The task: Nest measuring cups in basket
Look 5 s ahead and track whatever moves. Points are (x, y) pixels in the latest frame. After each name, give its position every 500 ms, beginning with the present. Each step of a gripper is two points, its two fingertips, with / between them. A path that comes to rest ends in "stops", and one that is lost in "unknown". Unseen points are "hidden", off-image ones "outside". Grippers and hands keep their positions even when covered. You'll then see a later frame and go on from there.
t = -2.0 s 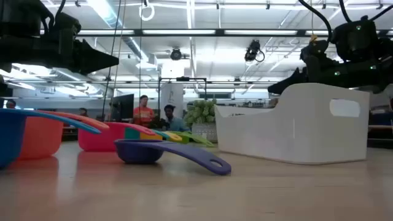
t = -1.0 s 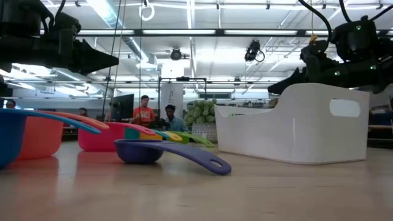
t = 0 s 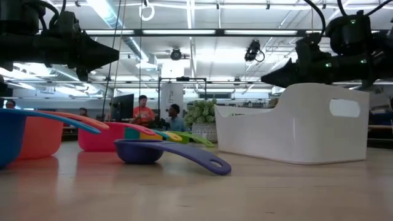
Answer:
robot's left gripper: (119, 58)/(119, 54) (115, 42)/(111, 37) (117, 37)/(107, 26) (114, 34)/(100, 21) (102, 48)/(85, 32) (98, 58)/(83, 41) (101, 49)/(83, 26) (98, 51)/(79, 27) (105, 62)/(89, 44) (78, 75)/(52, 53) (61, 109)/(19, 94)
robot's right gripper: (259, 77)/(259, 78) (251, 62)/(251, 63) (234, 38)/(234, 39) (217, 36)/(217, 38) (189, 40)/(190, 46) (175, 39)/(177, 45) (185, 51)/(188, 56) (188, 48)/(190, 53) (191, 42)/(193, 48) stops

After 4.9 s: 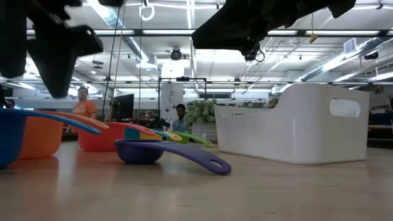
blue measuring cup: (15, 134) (15, 134) (10, 134) (16, 125) (23, 115) (29, 109) (31, 129) (28, 135) stops
robot's left gripper: (63, 97)/(22, 77) (67, 120)/(37, 111) (50, 145)/(19, 142) (28, 147)/outside (39, 134)/(5, 126) (77, 101)/(51, 90) (97, 115)/(66, 107) (94, 117)/(54, 106) (80, 115)/(38, 104) (98, 104)/(60, 89) (85, 137)/(38, 142)
robot's right gripper: (191, 40)/(194, 47) (191, 43)/(193, 49) (190, 40)/(192, 46) (191, 41)/(192, 47) (190, 40)/(192, 46) (191, 41)/(192, 47) (190, 39)/(192, 45) (190, 40)/(192, 46) (189, 38)/(191, 44) (197, 41)/(199, 47) (214, 51)/(215, 56)

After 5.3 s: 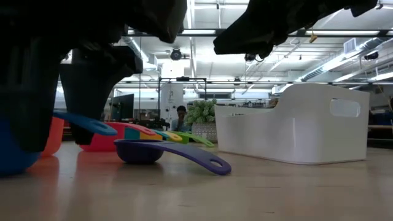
blue measuring cup: (26, 135) (22, 135) (22, 124) (38, 112) (56, 111) (56, 122) (40, 137) (38, 137) (35, 137) stops
robot's left gripper: (83, 143)/(38, 150) (74, 164)/(38, 176) (69, 155)/(34, 164) (96, 118)/(69, 120) (144, 114)/(125, 116) (160, 135)/(132, 144) (123, 100)/(85, 102) (78, 65)/outside (86, 77)/outside (51, 90)/outside (43, 69)/outside
robot's right gripper: (213, 46)/(214, 52) (213, 44)/(213, 51) (212, 44)/(213, 50) (212, 43)/(213, 49) (217, 35)/(216, 43) (217, 29)/(217, 38) (217, 27)/(217, 36) (216, 25)/(216, 34) (218, 14)/(217, 25) (218, 9)/(217, 21) (217, 6)/(216, 19)

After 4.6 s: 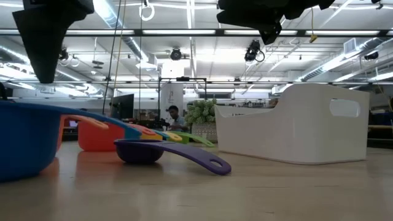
blue measuring cup: (32, 137) (32, 137) (32, 137) (32, 137) (32, 137) (33, 137) (38, 134) (42, 120) (36, 129) (31, 130) (29, 96)
robot's left gripper: (49, 84)/outside (34, 80)/outside (46, 102)/outside (72, 111)/(5, 109) (55, 122)/(14, 123) (54, 121)/(41, 122) (54, 120)/(54, 120) (63, 72)/(63, 72) (51, 108)/(51, 108) (61, 123)/(39, 123) (37, 144)/(33, 144)
robot's right gripper: (218, 9)/(217, 21) (217, 5)/(216, 18) (216, 2)/(215, 14) outside/(215, 13) stops

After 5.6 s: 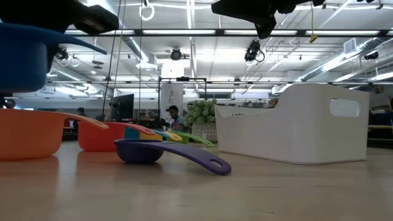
blue measuring cup: (26, 55) (27, 78) (26, 108) (25, 122) (24, 124) stops
orange measuring cup: (33, 133) (31, 133) (25, 132) stops
robot's left gripper: (38, 73)/(37, 73) (48, 78)/(47, 78) (51, 110)/(50, 110) (51, 111)/(37, 110) (93, 99)/(77, 97) (112, 117)/(99, 116) (92, 117)/(72, 110) (39, 69)/outside outside outside outside
robot's right gripper: outside/(211, 12) (208, 3)/(209, 15) (208, 4)/(208, 16) (208, 4)/(208, 16) (208, 8)/(208, 19) (208, 10)/(208, 20) (202, 18)/(202, 29) outside/(203, 15) outside/(146, 3) (67, 43)/(83, 53) (85, 95)/(98, 98)

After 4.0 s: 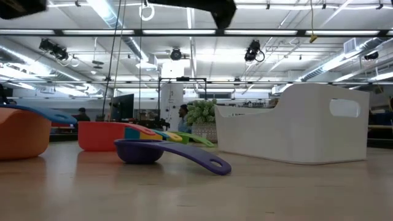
blue measuring cup: (21, 126) (22, 126) (23, 126) (25, 127) (35, 128) stops
orange measuring cup: (22, 133) (23, 133) (24, 133) (27, 133) (37, 133) stops
robot's left gripper: outside outside outside (3, 144)/outside (17, 140)/outside (5, 99)/outside (36, 63)/(23, 65) (38, 77)/(23, 82) (47, 91)/(35, 94) (62, 101)/(55, 104) (69, 109)/(62, 113)
robot's right gripper: outside/(146, 3) (67, 43)/(83, 53) (85, 95)/(98, 98) (82, 118)/(94, 120) (85, 115)/(97, 118) (108, 89)/(117, 93) (107, 87)/(116, 90) (114, 98)/(122, 101) (137, 119)/(145, 119) (85, 67)/(98, 75) (58, 6)/(78, 26)

